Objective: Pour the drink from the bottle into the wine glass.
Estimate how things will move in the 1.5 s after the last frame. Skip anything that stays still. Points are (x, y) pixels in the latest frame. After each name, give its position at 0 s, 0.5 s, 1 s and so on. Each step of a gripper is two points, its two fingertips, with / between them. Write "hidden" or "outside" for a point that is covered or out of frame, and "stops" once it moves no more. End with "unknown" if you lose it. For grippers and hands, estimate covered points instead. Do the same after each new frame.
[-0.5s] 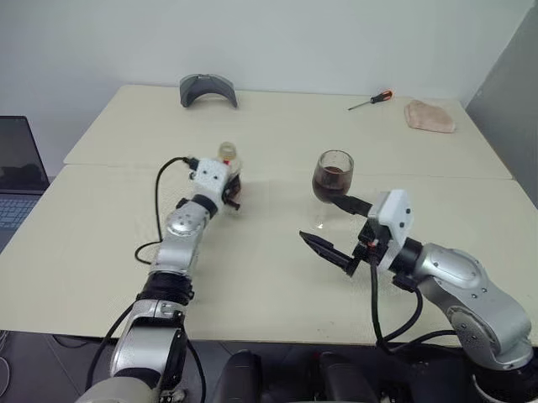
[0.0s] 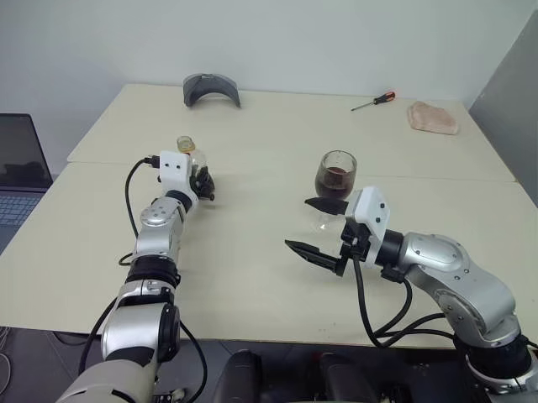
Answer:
left gripper: (184, 167)/(206, 167) (172, 168)/(214, 170) (161, 186)/(204, 190) (161, 200)/(201, 202)
right gripper: (285, 240)/(304, 201) (284, 239)/(304, 201) (311, 239)/(334, 209) (351, 208)/(384, 196)

